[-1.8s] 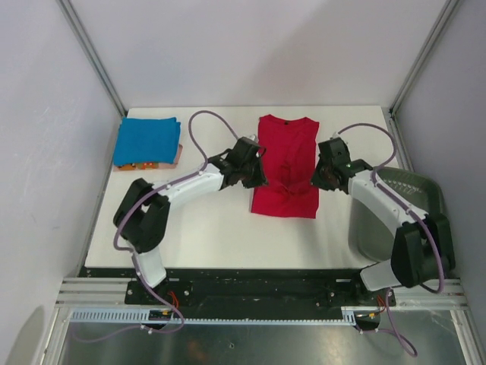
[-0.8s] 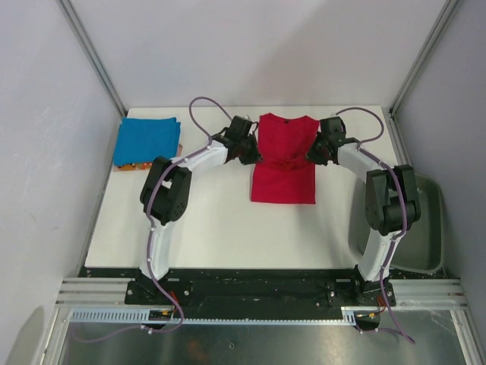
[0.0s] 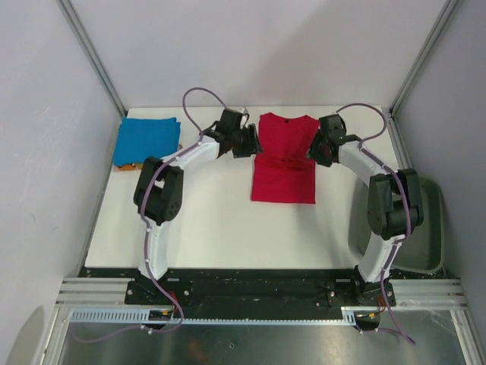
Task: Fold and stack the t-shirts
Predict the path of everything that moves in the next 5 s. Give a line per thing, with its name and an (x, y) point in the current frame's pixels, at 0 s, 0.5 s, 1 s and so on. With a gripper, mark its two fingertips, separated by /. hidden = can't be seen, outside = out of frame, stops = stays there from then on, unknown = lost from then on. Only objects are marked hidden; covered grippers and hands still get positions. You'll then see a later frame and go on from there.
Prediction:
robot's left gripper: (252, 155)/(263, 152) (263, 165)/(263, 165) (265, 166)/(265, 166) (263, 161)/(263, 161) (263, 160)/(263, 160) (261, 157)/(264, 156) (249, 164)/(253, 163) (248, 194)/(253, 193) (251, 197)/(256, 195) (252, 200)/(252, 200) (252, 199)/(252, 199)
robot's right gripper: (308, 158)/(317, 162) (294, 165)/(298, 166) (293, 169)/(296, 170) (298, 152)/(301, 153) (302, 156)/(304, 156) (290, 149)/(294, 150) (289, 159)/(293, 159) (290, 158)/(295, 159) (297, 148)/(302, 149) (313, 180)/(318, 182) (310, 201)/(317, 204)

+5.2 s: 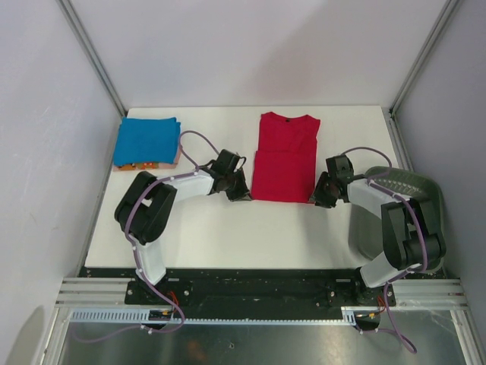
red t-shirt: (286, 160) (286, 160) (286, 160) (286, 160) (286, 160) (286, 160) (286, 160) (286, 160) (280, 171) (280, 195) (281, 188)
robot's left gripper: (252, 199)/(252, 199) (252, 199)/(252, 199) (252, 199)/(252, 199) (252, 199)/(252, 199) (252, 200)/(252, 200) (250, 201)/(253, 199) (252, 200)/(255, 199) (255, 199)/(255, 199) (249, 212)/(249, 212) (246, 239)/(246, 239) (246, 219)/(246, 219)
robot's right gripper: (310, 200)/(315, 203) (312, 202)/(317, 205) (311, 197)/(317, 200) (313, 201)/(317, 203) (313, 200)/(313, 200) (314, 200)/(314, 200) (313, 200)/(313, 200) (313, 200)/(313, 200) (310, 212)/(310, 212) (313, 238)/(313, 238) (316, 230)/(316, 230)

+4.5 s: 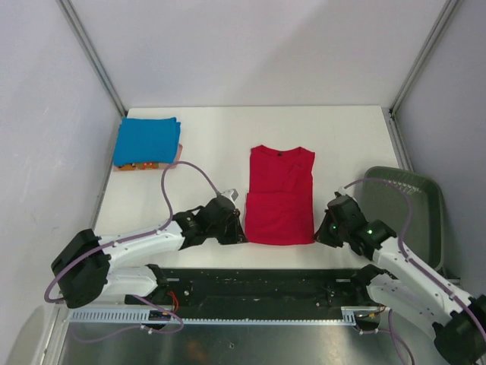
red t-shirt: (280, 197) (281, 187) (282, 176) (282, 163) (283, 162) (280, 158) stops
robot's left gripper: (247, 239)/(247, 239) (247, 212)/(247, 212) (258, 162)/(258, 162) (260, 143)/(260, 143) (257, 145)/(257, 145) (246, 142)/(253, 138) (249, 135)/(251, 134) (261, 151)/(261, 150) (254, 149)/(255, 148) (215, 144)/(221, 140) (183, 160)/(191, 157)
robot's right gripper: (314, 238)/(314, 238) (316, 225)/(316, 225) (318, 168)/(318, 168) (310, 141)/(310, 141) (310, 143)/(310, 143) (309, 132)/(316, 136) (306, 140)/(312, 143) (302, 149)/(306, 151) (304, 150)/(308, 153) (308, 144)/(317, 149) (306, 156)/(315, 160)

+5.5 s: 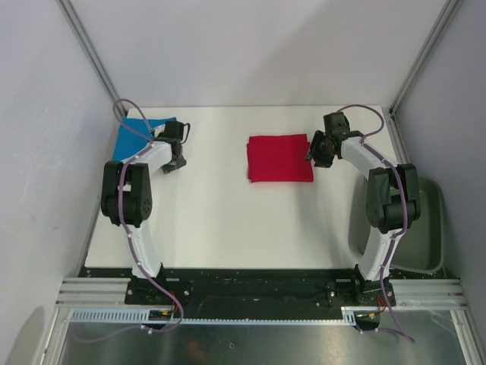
red t-shirt: (279, 158) (279, 158) (279, 158) (279, 158) (279, 158) (279, 158) (279, 158) (279, 158) (280, 159) (280, 159) (269, 177)
stack of folded blue, orange and pink shirts: (147, 143) (147, 143) (147, 143) (148, 144) (155, 150) (173, 165) (181, 172) stops
robot's left gripper: (168, 171)/(176, 168) (168, 166)/(175, 163) (169, 167)/(176, 164) (171, 167)/(172, 166) (177, 178)/(177, 178) (209, 194)/(209, 194) (214, 196)/(221, 193) (240, 175)/(249, 172) (248, 178)/(256, 176) (256, 180)/(257, 179) (247, 199)/(247, 199)
robot's right gripper: (305, 161)/(314, 165) (305, 161)/(314, 165) (304, 162)/(313, 166) (305, 161)/(314, 165) (306, 164)/(314, 168) (307, 167)/(316, 171) (306, 171)/(315, 175) (307, 175)/(313, 178) (307, 177)/(312, 179) (307, 177)/(311, 179) (304, 168)/(315, 173)

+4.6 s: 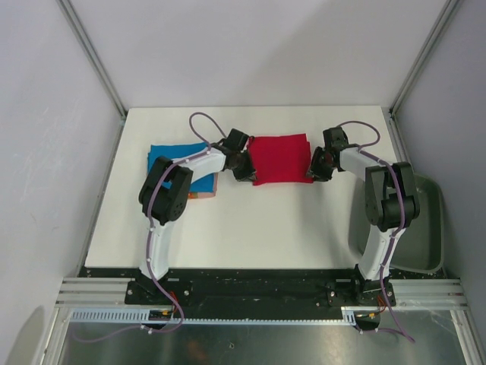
red t-shirt: (280, 159) (264, 185) (253, 194) (253, 195) (252, 195) (252, 193) (255, 187) (249, 171) (214, 160) (189, 158) (180, 160)
robot's left gripper: (257, 181)/(257, 181) (239, 209)/(239, 209) (222, 214)/(222, 214) (222, 214)/(222, 214) (222, 215)/(222, 215) (223, 208)/(223, 208) (227, 195)/(227, 195) (221, 180)/(221, 180) (186, 169)/(186, 169) (158, 171)/(158, 171) (150, 172)/(150, 172)
robot's right gripper: (306, 176)/(312, 179) (299, 167)/(312, 172) (277, 173)/(292, 176) (273, 178)/(288, 182) (276, 179)/(281, 180) (276, 174)/(276, 174) (274, 168)/(274, 168) (268, 151)/(268, 151) (236, 133)/(236, 133) (206, 138)/(206, 138) (202, 141)/(202, 141)

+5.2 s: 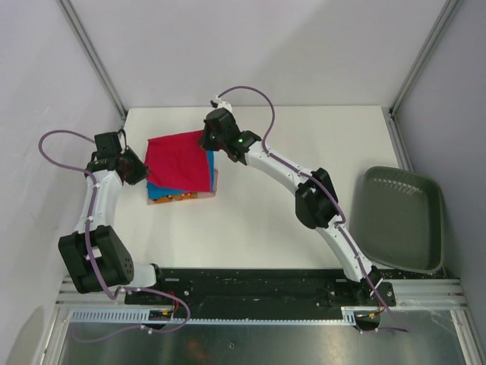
red t-shirt: (178, 161) (178, 161) (178, 166) (178, 167) (178, 167) (178, 167) (176, 164) (162, 152) (151, 143) (147, 135) (147, 135)
stack of folded blue, orange and pink shirts: (181, 172) (181, 172) (181, 172) (181, 172) (181, 172) (181, 172) (179, 170) (165, 159) (155, 149) (150, 141) (150, 141)
robot's left gripper: (148, 174)/(148, 174) (148, 174)/(148, 174) (134, 191)/(145, 179) (158, 173)/(170, 165) (209, 201)/(223, 192) (206, 202)/(217, 190) (197, 197)/(208, 186) (181, 183)/(192, 174) (170, 171)/(182, 164) (166, 165)/(180, 157) (200, 157)/(223, 151)
robot's right gripper: (202, 142)/(202, 142) (201, 142)/(201, 142) (204, 139)/(219, 142) (237, 143)/(251, 148) (268, 155)/(282, 161) (273, 160)/(287, 165) (274, 162)/(287, 167) (273, 162)/(286, 167) (276, 161)/(289, 166) (276, 162)/(290, 167) (285, 156)/(300, 161)

